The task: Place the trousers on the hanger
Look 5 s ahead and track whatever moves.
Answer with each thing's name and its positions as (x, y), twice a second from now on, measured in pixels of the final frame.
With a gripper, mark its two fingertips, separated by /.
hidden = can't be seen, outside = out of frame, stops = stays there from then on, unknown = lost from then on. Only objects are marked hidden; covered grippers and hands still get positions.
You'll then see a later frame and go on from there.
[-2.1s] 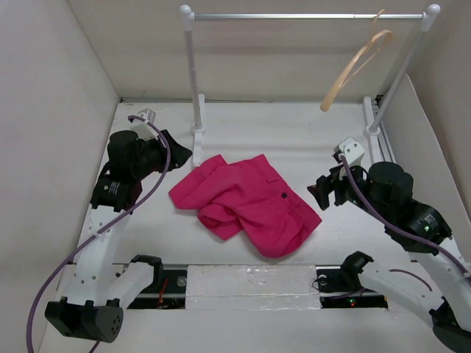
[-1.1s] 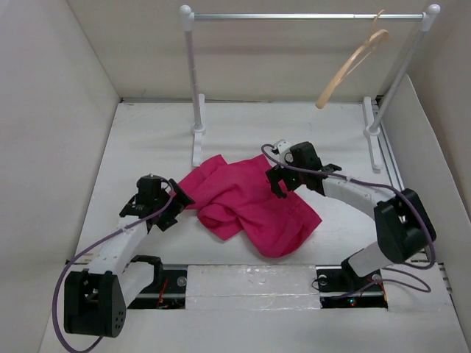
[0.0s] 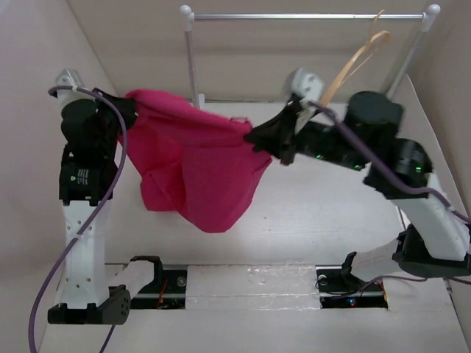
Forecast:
pink trousers: (196, 157) (251, 198) (260, 199) (264, 200) (263, 200) (262, 199) (258, 196) (259, 198) (259, 198) (263, 193) (274, 183)
robot's left gripper: (130, 101)/(132, 99) (171, 145)/(193, 134) (151, 192)/(172, 176) (151, 186)/(164, 167) (150, 175)/(159, 160) (139, 154)/(140, 152) (118, 115)/(122, 112) (150, 136)/(167, 126) (206, 205)/(225, 202) (207, 218)/(225, 211) (185, 201)/(206, 191)
robot's right gripper: (245, 131)/(245, 131) (348, 173)/(351, 174) (297, 189)/(297, 189) (256, 223)/(259, 218) (256, 223)/(259, 218) (276, 207)/(288, 198) (303, 190)/(320, 184) (340, 174)/(362, 176) (356, 178)/(375, 187) (367, 174)/(367, 174) (369, 144)/(386, 150)

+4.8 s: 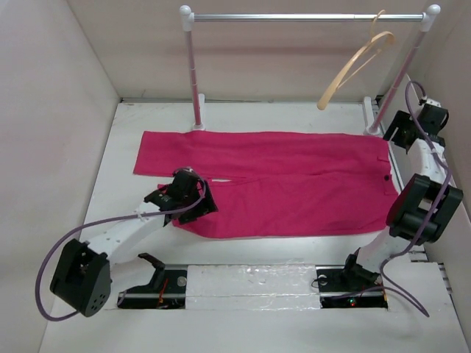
pink trousers: (272, 182) (277, 183) (277, 183) (275, 175) (270, 181) (268, 182) (267, 183) (266, 182) (265, 174) (265, 158) (262, 158)
robot's left gripper: (196, 217)/(216, 209) (150, 197)/(166, 181) (163, 195)/(167, 192) (128, 169)/(130, 167) (119, 185)/(120, 183) (125, 165)/(126, 163) (137, 172)/(139, 170) (124, 170)/(126, 169) (118, 177)/(120, 175) (118, 143)/(119, 141) (116, 138)/(137, 123)
robot's right gripper: (386, 136)/(403, 143) (290, 184)/(293, 183) (264, 213)/(271, 206) (283, 207)/(296, 198) (306, 204)/(322, 199) (350, 202)/(365, 209) (391, 230)/(401, 245) (386, 228)/(387, 230) (399, 188)/(399, 188) (398, 142)/(398, 142) (384, 122)/(397, 131)

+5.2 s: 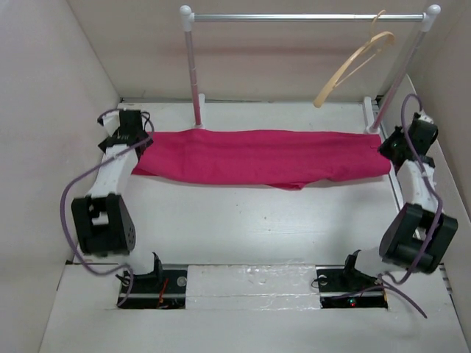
pink trousers: (261, 157) (261, 157) (258, 160) (255, 166) (252, 186) stops
robot's left gripper: (121, 160)/(140, 144) (143, 189)/(160, 171) (151, 167)/(155, 163) (137, 171)/(138, 169) (117, 186)/(134, 165) (121, 165)/(127, 160) (124, 167)/(138, 158) (123, 163)/(135, 156) (129, 163)/(131, 162) (124, 158)/(126, 157) (105, 153)/(107, 151)
robot's right gripper: (380, 146)/(380, 146) (352, 176)/(364, 186) (355, 169)/(355, 169) (367, 185)/(367, 185) (367, 186)/(379, 196) (306, 184)/(308, 183) (257, 176)/(264, 169) (241, 173)/(247, 165) (242, 174)/(244, 171) (246, 173)/(246, 173) (256, 175)/(256, 175)

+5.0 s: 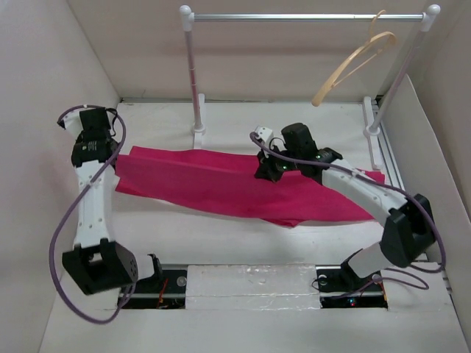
robot's left gripper: (105, 153)/(107, 152) (100, 158)/(102, 156) (119, 148)/(121, 147) (106, 156)/(125, 142) (112, 210)/(119, 193) (122, 193)/(128, 179) (122, 184)/(124, 179) (113, 192)/(114, 190) (104, 176)/(114, 164) (174, 174)/(185, 167) (167, 174)/(176, 166)
robot's right gripper: (256, 175)/(256, 175) (262, 169)/(262, 169) (256, 150)/(256, 150) (262, 152)/(272, 146) (260, 190)/(261, 189) (259, 198)/(260, 197) (253, 205)/(254, 204) (259, 200)/(260, 197) (282, 185)/(290, 179) (348, 172)/(360, 175) (371, 161)/(383, 166)

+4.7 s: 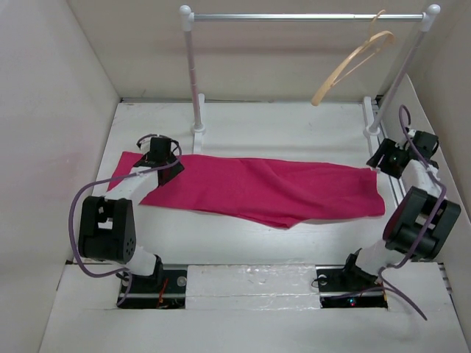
pink trousers: (245, 188) (245, 188) (246, 188) (248, 188) (251, 188) (249, 190) (248, 190) (251, 189) (276, 188) (295, 188) (290, 184)
robot's left gripper: (169, 177)/(179, 169) (164, 172)/(173, 164) (158, 173)/(166, 166) (159, 175)/(164, 169) (144, 179)/(148, 172) (141, 185)/(145, 177) (220, 169)/(229, 166) (225, 193)/(234, 192) (224, 192)/(229, 191) (272, 214)/(276, 216) (304, 234)/(309, 236)
robot's right gripper: (368, 163)/(380, 169) (371, 164)/(380, 168) (368, 163)/(378, 165) (365, 170)/(367, 170) (381, 168)/(381, 168) (378, 167)/(391, 173) (383, 185)/(398, 198) (362, 202)/(370, 219) (375, 193)/(375, 193) (417, 144)/(417, 144) (368, 134)/(368, 134)

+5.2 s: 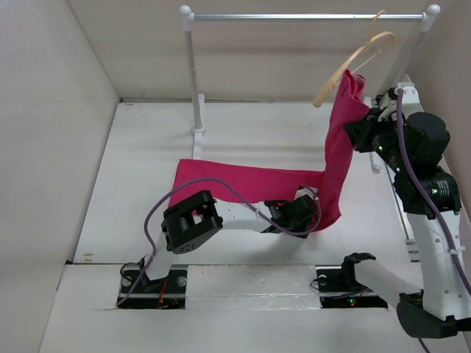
pink trousers: (283, 179) (250, 181) (233, 192) (233, 191) (231, 197) (228, 200) stops
wooden hanger: (355, 62) (356, 62) (358, 67) (356, 67) (355, 67) (354, 65) (355, 65) (355, 54) (356, 56) (355, 80) (344, 128)
robot's left gripper: (304, 232)/(308, 234) (192, 162)/(198, 159) (163, 174)/(183, 163) (187, 181)/(203, 172) (167, 206)/(178, 192) (176, 133)/(178, 132) (226, 138)/(237, 137) (219, 176)/(228, 175) (219, 144)/(226, 143) (259, 104)/(268, 104) (306, 155)/(317, 157)
robot's right gripper: (347, 123)/(347, 123) (236, 129)/(237, 129) (196, 210)/(205, 200) (282, 213)/(282, 213) (289, 220)/(289, 219) (332, 93)/(332, 93) (350, 76)/(364, 81) (331, 70)/(337, 72) (331, 75)/(331, 75) (331, 107)/(331, 107) (321, 169)/(321, 169)

